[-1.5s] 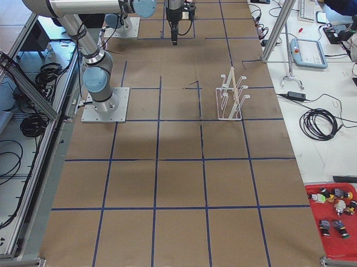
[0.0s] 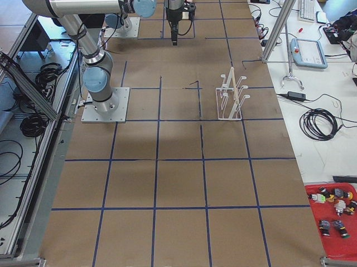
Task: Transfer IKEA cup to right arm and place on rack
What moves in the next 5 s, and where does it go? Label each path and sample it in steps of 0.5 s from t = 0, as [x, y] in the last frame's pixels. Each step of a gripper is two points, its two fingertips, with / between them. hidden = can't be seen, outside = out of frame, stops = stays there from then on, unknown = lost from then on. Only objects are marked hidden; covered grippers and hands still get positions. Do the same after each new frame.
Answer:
robot's left gripper: outside outside outside outside outside outside [192, 0]/[193, 6] [191, 6]/[191, 12] [189, 8]/[189, 14] stops
robot's right gripper: [176, 33]/[175, 45] [176, 33]/[175, 45] [176, 34]/[175, 45] [176, 34]/[175, 46] [190, 35]/[188, 47] [200, 23]/[196, 38] [196, 16]/[190, 32] [192, 20]/[186, 36] [190, 19]/[185, 35] [191, 19]/[184, 34] [195, 23]/[188, 36]

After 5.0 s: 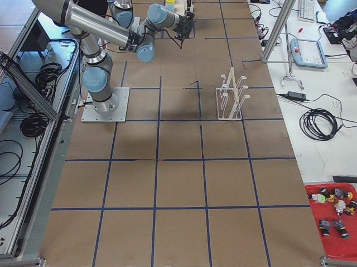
white cup: hidden hidden hidden hidden hidden [225, 2] [218, 6] [207, 13] [199, 19] stops
robot's left gripper: [189, 11]/[189, 13] [191, 5]/[191, 5] outside outside outside outside [214, 7]/[214, 7] [201, 15]/[201, 15] [193, 19]/[193, 19] stops
robot's right gripper: [195, 23]/[189, 36] [198, 18]/[193, 33] [197, 15]/[191, 31] [194, 17]/[187, 31] [193, 17]/[187, 31] [194, 17]/[188, 31] [194, 17]/[187, 32] [195, 20]/[188, 34] [198, 21]/[190, 34] [199, 20]/[191, 33] [201, 19]/[193, 32]

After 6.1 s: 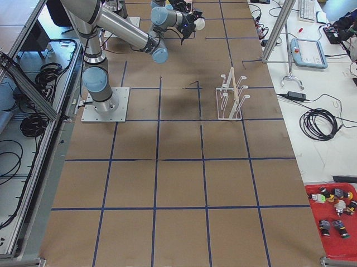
white cup: [197, 21] [197, 21] [197, 21] [198, 22] [206, 30] [221, 38] [236, 47] [247, 57] [253, 65] [250, 69] [247, 75]
robot's left gripper: [191, 20]/[191, 20] [191, 20]/[191, 20] [194, 18]/[190, 19] [198, 13]/[186, 18] [205, 4]/[195, 8] outside/[209, 3] outside/[217, 1] outside outside outside outside
robot's right gripper: [204, 18]/[196, 30] [203, 20]/[197, 29] [203, 19]/[197, 29] [203, 20]/[197, 29] [212, 26]/[207, 37] [225, 32]/[224, 44] [240, 41]/[242, 52] [254, 52]/[258, 61] [256, 59]/[260, 68] [251, 66]/[254, 75] [250, 67]/[253, 76]

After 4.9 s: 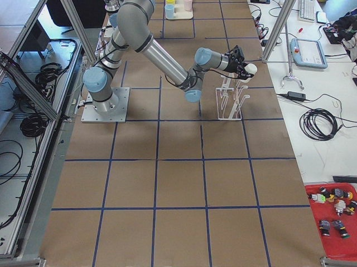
white cup: [248, 73] [243, 81] [241, 85] stops
light blue cup: [170, 11] [170, 11] [170, 11] [170, 11] [170, 11] [170, 11] [170, 11] [172, 7] [176, 2] hidden hidden
robot's left gripper: outside outside outside outside/[168, 3] [171, 4]/[171, 10] [170, 9]/[170, 15] [171, 10]/[170, 16] [173, 11]/[173, 12] [177, 5]/[177, 5] outside outside
robot's right gripper: [250, 67]/[253, 76] [249, 65]/[252, 77] [250, 61]/[253, 74] [249, 41]/[254, 54] [237, 24]/[241, 39] [223, 14]/[223, 31] [214, 15]/[209, 31] [212, 14]/[206, 29] stops

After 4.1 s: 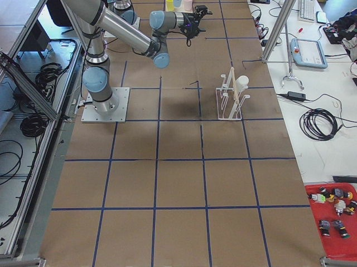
light blue cup: [177, 1] hidden hidden hidden hidden [218, 6] [212, 10] [206, 14] stops
robot's left gripper: [179, 1]/[179, 1] outside outside outside outside [214, 5]/[214, 5] [202, 14]/[202, 14] stops
robot's right gripper: [212, 15]/[206, 30] [213, 15]/[207, 30] [213, 15]/[207, 30] [213, 15]/[207, 30] [213, 15]/[207, 30] [212, 14]/[206, 29] [211, 14]/[205, 29] [210, 17]/[203, 31] [210, 17]/[201, 30] [210, 14]/[200, 26] [210, 13]/[201, 25]

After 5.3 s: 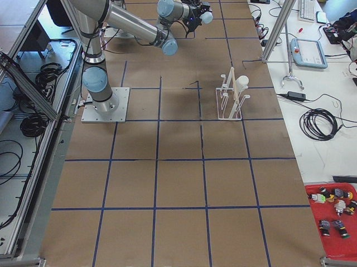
light blue cup: [205, 14] [205, 14] [205, 14] [205, 14] [205, 14] [206, 14] [213, 20] [223, 34] [233, 49] [246, 62] [257, 72]
robot's left gripper: [200, 13]/[199, 13] [200, 13]/[199, 13] [199, 13]/[199, 13] [199, 13]/[199, 13] [201, 12]/[197, 12] [204, 8]/[193, 9] outside/[199, 1] outside outside outside outside
robot's right gripper: [211, 13]/[202, 24] [213, 12]/[204, 23] [213, 12]/[204, 23] [213, 13]/[206, 22] [213, 13]/[206, 22] [213, 13]/[206, 22] [220, 16]/[214, 25] [230, 25]/[227, 37] [238, 42]/[239, 53] [252, 57]/[255, 66] [264, 69]/[268, 78]

